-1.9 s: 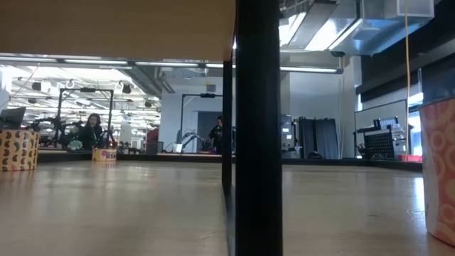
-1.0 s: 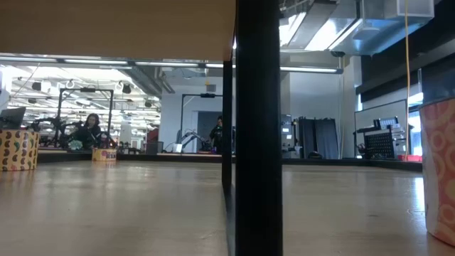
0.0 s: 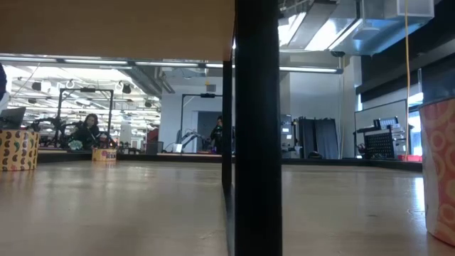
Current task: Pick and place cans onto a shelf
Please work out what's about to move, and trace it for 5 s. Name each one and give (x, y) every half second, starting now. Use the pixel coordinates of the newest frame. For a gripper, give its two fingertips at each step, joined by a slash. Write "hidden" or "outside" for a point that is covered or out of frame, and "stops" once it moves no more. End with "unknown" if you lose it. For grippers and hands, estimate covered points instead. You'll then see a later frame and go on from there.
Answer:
right gripper: outside outside outside outside outside outside outside (437, 122)/(454, 118) (436, 126)/(453, 122) (435, 132)/(451, 129) (434, 132)/(450, 128)

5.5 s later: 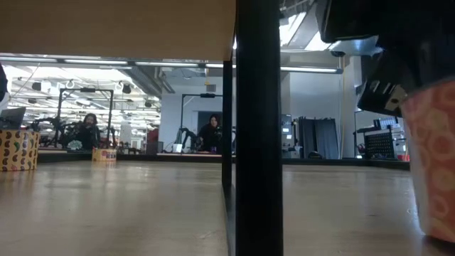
pink patterned can: (437, 158) (411, 37) hidden hidden hidden hidden hidden hidden hidden hidden hidden

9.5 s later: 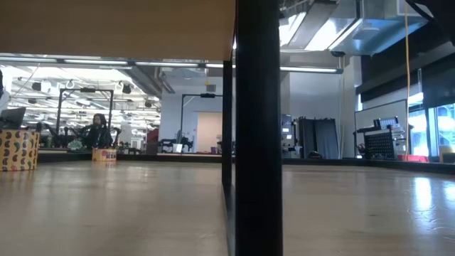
left gripper: outside outside outside outside outside outside outside (42, 90)/(52, 90) (36, 112)/(46, 113) (34, 117)/(44, 118) (35, 120)/(46, 120)

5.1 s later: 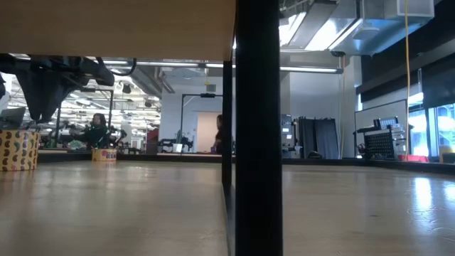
left gripper: (35, 120)/(45, 121) (32, 120)/(43, 122) (32, 120)/(43, 122) (29, 122)/(41, 123) (24, 130)/(35, 130) (22, 136)/(29, 136) (24, 138)/(28, 137) (33, 134)/(39, 134) outside outside outside

